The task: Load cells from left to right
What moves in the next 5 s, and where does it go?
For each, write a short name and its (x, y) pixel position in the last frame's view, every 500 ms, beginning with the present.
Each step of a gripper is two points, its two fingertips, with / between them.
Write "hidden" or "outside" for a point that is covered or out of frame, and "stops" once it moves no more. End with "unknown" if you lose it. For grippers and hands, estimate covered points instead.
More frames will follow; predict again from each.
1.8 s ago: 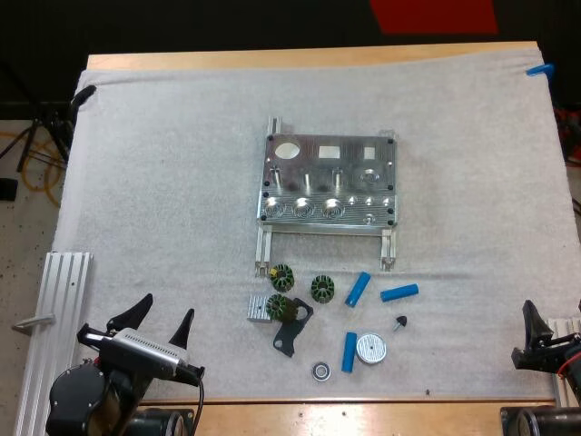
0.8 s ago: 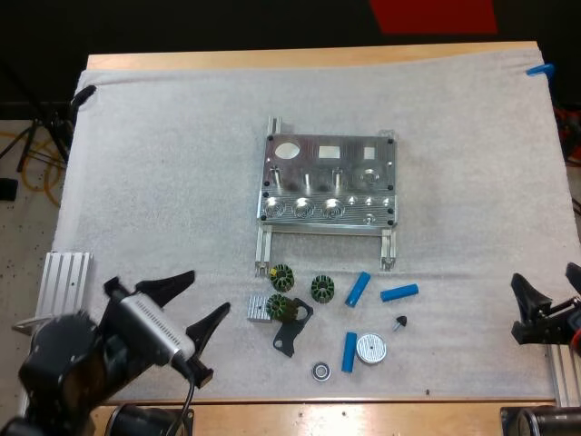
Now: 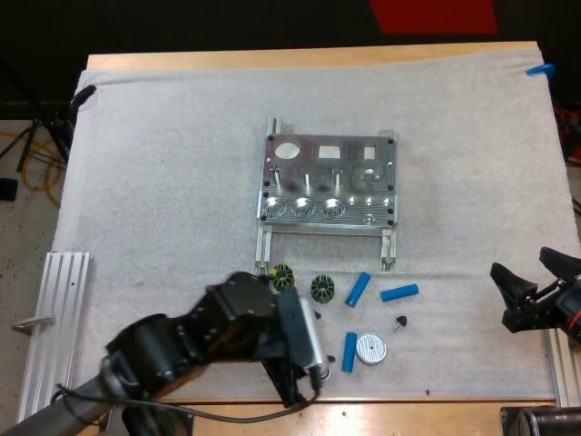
blue cylindrical battery cell: (350, 352) (350, 352) hidden hidden hidden hidden hidden hidden (352, 312) (355, 311) hidden
round ribbed silver disc: (370, 348) (370, 348) (371, 348) (371, 349) (372, 349) (372, 349) (375, 351) (377, 354) stops
robot's left gripper: (322, 320)/(340, 359) (343, 334)/(371, 362) (342, 346)/(370, 370) (350, 352)/(377, 374) (349, 353)/(377, 375) (349, 353)/(377, 375) (356, 360)/(366, 368) (345, 338)/(355, 348) (344, 316)/(351, 329) (350, 311)/(357, 324) (354, 309)/(361, 322)
robot's right gripper: (495, 271)/(543, 245) (488, 241)/(535, 218) (486, 241)/(531, 217) (459, 256)/(492, 226) (456, 272)/(487, 246) (435, 306)/(463, 277) (435, 308)/(463, 278) (430, 293)/(459, 265) (411, 287)/(432, 259) (399, 307)/(415, 275) (377, 306)/(392, 277)

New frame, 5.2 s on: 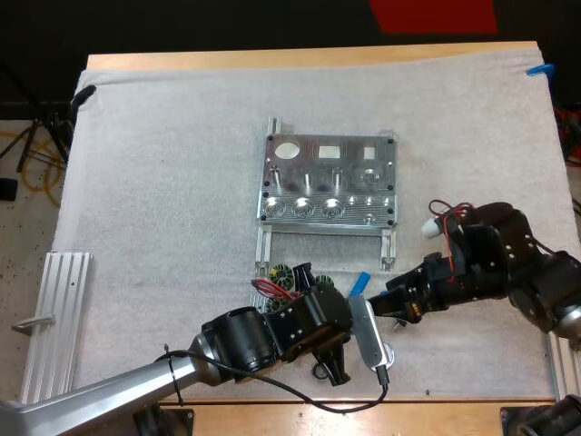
blue cylindrical battery cell: hidden hidden hidden hidden hidden hidden (392, 252) (395, 219) hidden hidden hidden
robot's left gripper: (357, 307)/(364, 320) (362, 304)/(368, 318) (368, 302)/(375, 317) (368, 303)/(374, 317) (371, 287)/(387, 322) (359, 273)/(380, 313) (308, 271)/(337, 304) (268, 269)/(302, 292) (231, 247)/(267, 265) (246, 250)/(279, 273) (248, 251)/(281, 274)
robot's right gripper: (373, 307)/(386, 278) (370, 306)/(376, 288) (370, 306)/(376, 288) (373, 303)/(375, 294) (373, 304)/(375, 295) (378, 284)/(383, 275) (388, 250)/(395, 240) (381, 210)/(388, 200) (351, 195)/(358, 184) (347, 185)/(354, 175) (347, 191)/(354, 181)

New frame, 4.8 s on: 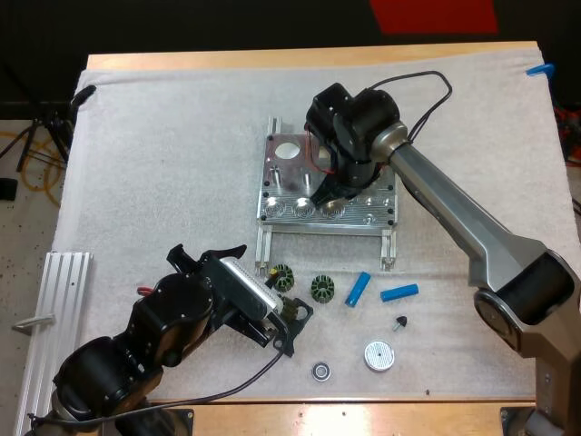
robot's right gripper: (347, 188)/(354, 178) (346, 190)/(354, 181) (345, 191)/(353, 181) (348, 192)/(355, 182) (350, 192)/(357, 183) (348, 188)/(356, 178) (351, 189)/(359, 180) (351, 189)/(359, 180) (353, 195)/(375, 169) (348, 192)/(372, 165) (343, 183)/(368, 155)

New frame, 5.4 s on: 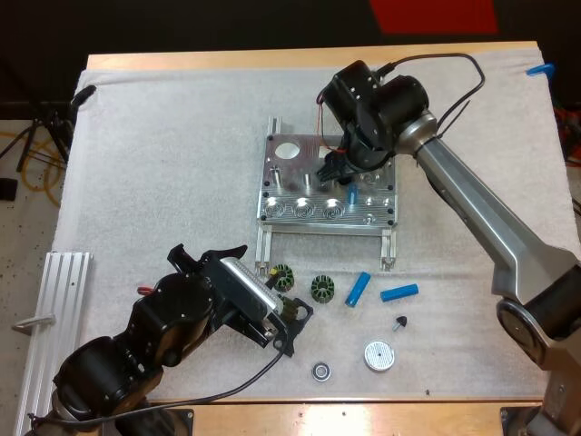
robot's left gripper: (248, 250)/(281, 274) (248, 250)/(281, 274) (248, 250)/(281, 274) (250, 250)/(283, 274) (254, 250)/(286, 275) (280, 257)/(308, 286) (327, 243)/(363, 281) (356, 268)/(394, 300) (363, 288)/(388, 308) (363, 286)/(387, 303) (360, 290)/(384, 306)
robot's right gripper: (345, 172)/(371, 144) (350, 167)/(380, 140) (364, 160)/(398, 133) (406, 212)/(444, 185) (435, 283)/(472, 250) (441, 296)/(478, 263) (439, 300)/(477, 269) stops

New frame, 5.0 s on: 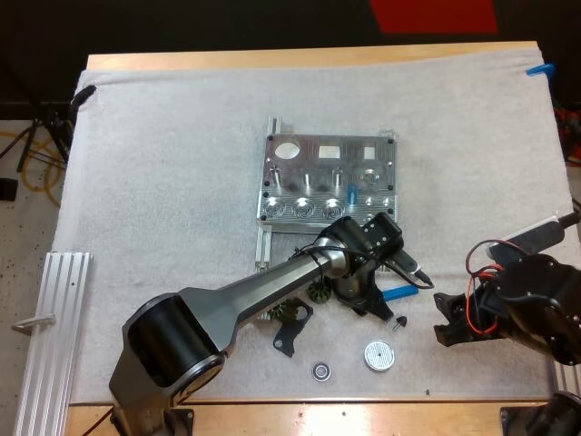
blue cylindrical battery cell: hidden hidden hidden hidden (322, 282) (323, 295) (322, 296) hidden hidden hidden hidden
robot's left gripper: (360, 290)/(384, 306) (361, 289)/(371, 296) (370, 264)/(380, 273) (342, 255)/(351, 266) (321, 273)/(329, 286) (320, 290)/(326, 305) (320, 290)/(326, 306) (329, 289)/(335, 304) (331, 285)/(337, 300) (334, 282)/(340, 296) (335, 280)/(341, 295)
robot's right gripper: (439, 300)/(477, 269) (439, 300)/(477, 269) (429, 298)/(465, 267) (432, 263)/(475, 241) (409, 255)/(447, 234) (362, 272)/(388, 249) (331, 281)/(348, 261) (324, 291)/(339, 270) (328, 284)/(343, 268) (332, 279)/(342, 268) (335, 276)/(341, 268)

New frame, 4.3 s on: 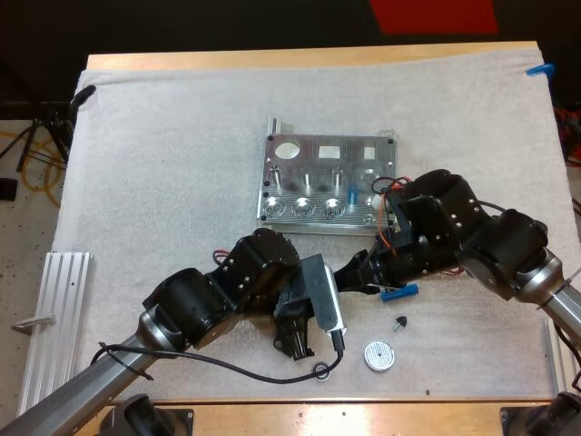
robot's left gripper: (332, 284)/(338, 299) (334, 282)/(340, 296) (335, 280)/(341, 294) (332, 264)/(349, 302) (294, 265)/(318, 305) (275, 258)/(306, 291) (276, 250)/(309, 284) (286, 242)/(318, 276) (295, 228)/(329, 259) (285, 216)/(318, 245) (290, 220)/(322, 249)
robot's right gripper: (332, 279)/(342, 268) (332, 279)/(341, 268) (335, 276)/(341, 268) (335, 276)/(341, 268) (344, 263)/(352, 255) (358, 232)/(368, 224) (368, 199)/(379, 191) (372, 197)/(383, 189) (372, 196)/(383, 188) (369, 195)/(379, 187) (369, 200)/(378, 191)

